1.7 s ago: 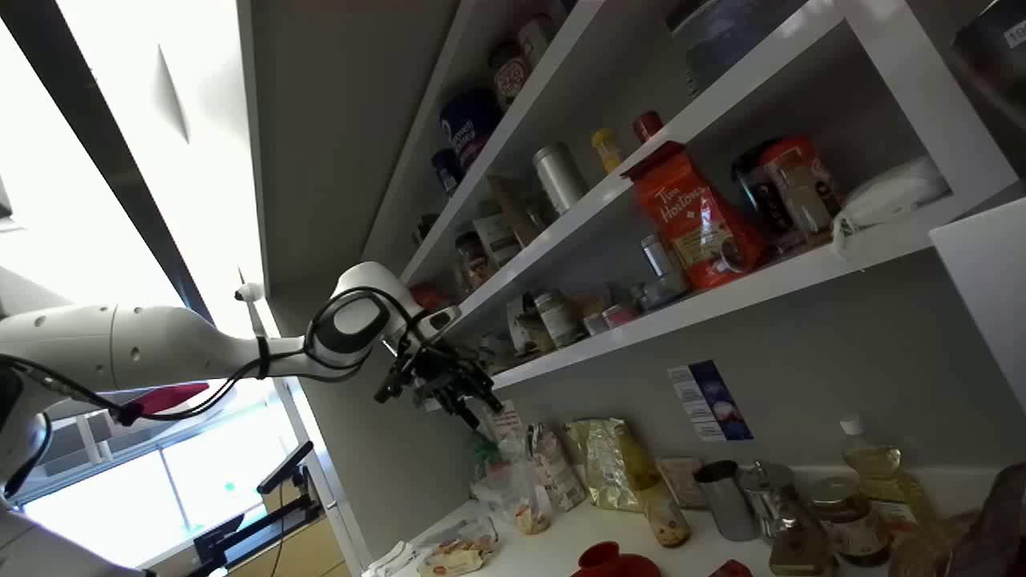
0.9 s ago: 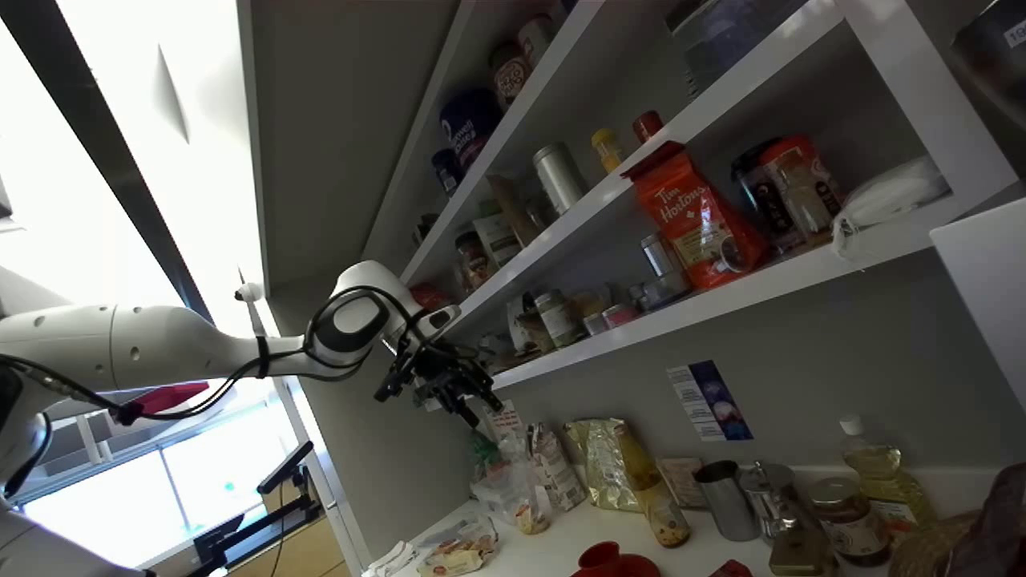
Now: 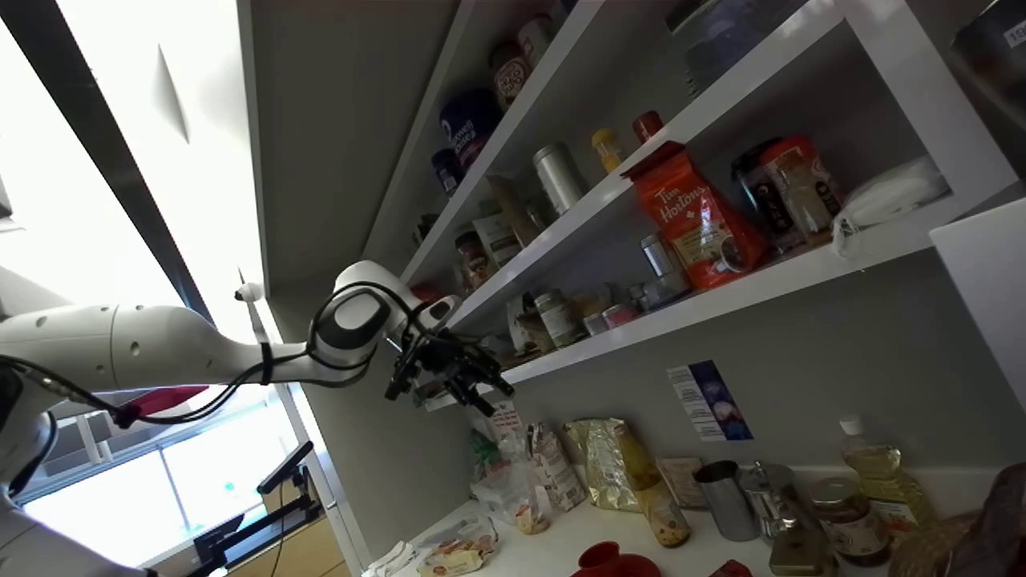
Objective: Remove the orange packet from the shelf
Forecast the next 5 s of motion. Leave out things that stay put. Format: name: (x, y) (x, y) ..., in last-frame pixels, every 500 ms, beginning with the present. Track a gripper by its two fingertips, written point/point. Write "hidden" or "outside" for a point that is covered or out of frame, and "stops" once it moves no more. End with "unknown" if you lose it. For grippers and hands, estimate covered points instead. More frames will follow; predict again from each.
gripper: (515, 395)/(496, 413) (546, 359)/(534, 380) (578, 319)/(574, 343) (613, 277)/(612, 298) (624, 245)/(626, 263) (635, 228)/(640, 245) (651, 214)/(659, 231) (655, 198)/(664, 214) (671, 196)/(678, 210) (682, 199)/(684, 205) (684, 200)/(684, 201)

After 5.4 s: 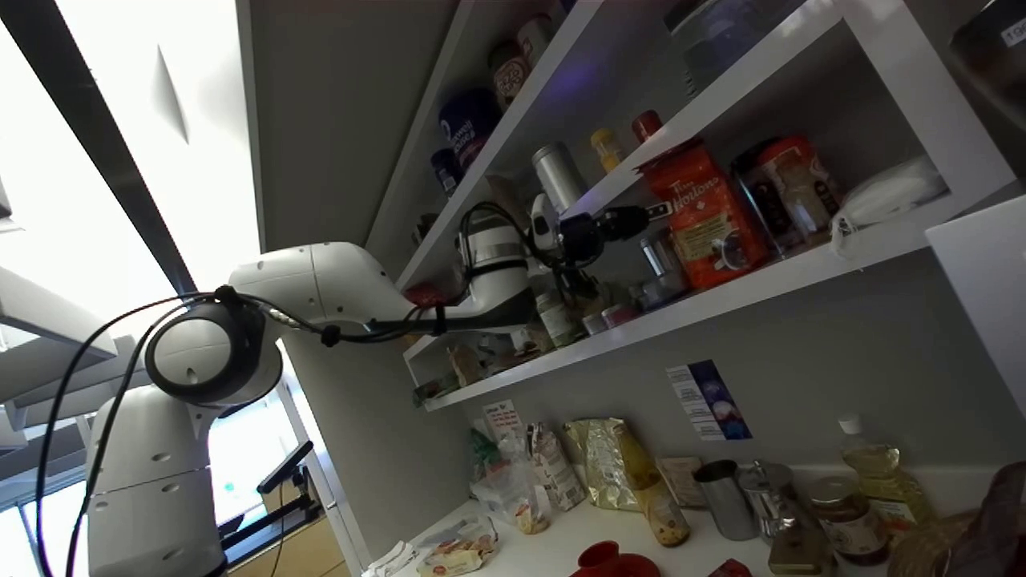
orange Tim Hortons coffee packet: (704, 216) (632, 248) (571, 275) (535, 335) (515, 385) (501, 428) (487, 470) (497, 484) (507, 498) (512, 503) (516, 506)
gripper: (670, 207)/(670, 207) (604, 238)/(604, 238) (546, 261)/(546, 261) (515, 326)/(515, 327) (503, 389)/(503, 389) (493, 428)/(492, 428) (474, 456)/(473, 456) (471, 466)/(471, 467) (494, 484)/(493, 485) (511, 486)/(511, 487) (504, 490)/(504, 490)

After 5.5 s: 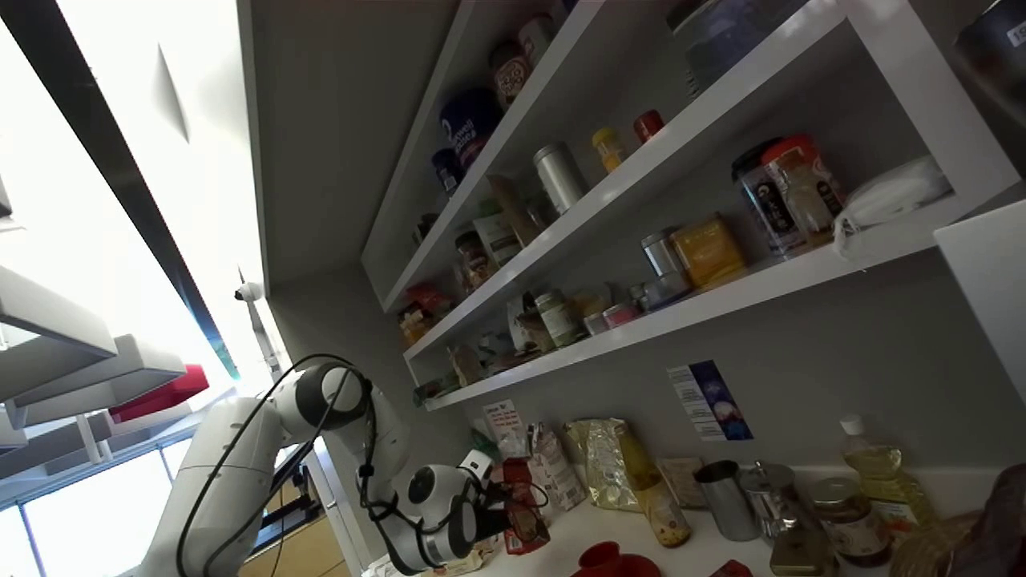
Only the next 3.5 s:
orange Tim Hortons coffee packet: (521, 510) (522, 520) (523, 530) (524, 538) stops
gripper: (508, 497)/(507, 498) (512, 513)/(512, 513) (513, 521)/(512, 521) (522, 537)/(507, 544) (538, 527)/(508, 540) (517, 532)/(483, 539) (532, 477)/(497, 483) (526, 463)/(490, 467)

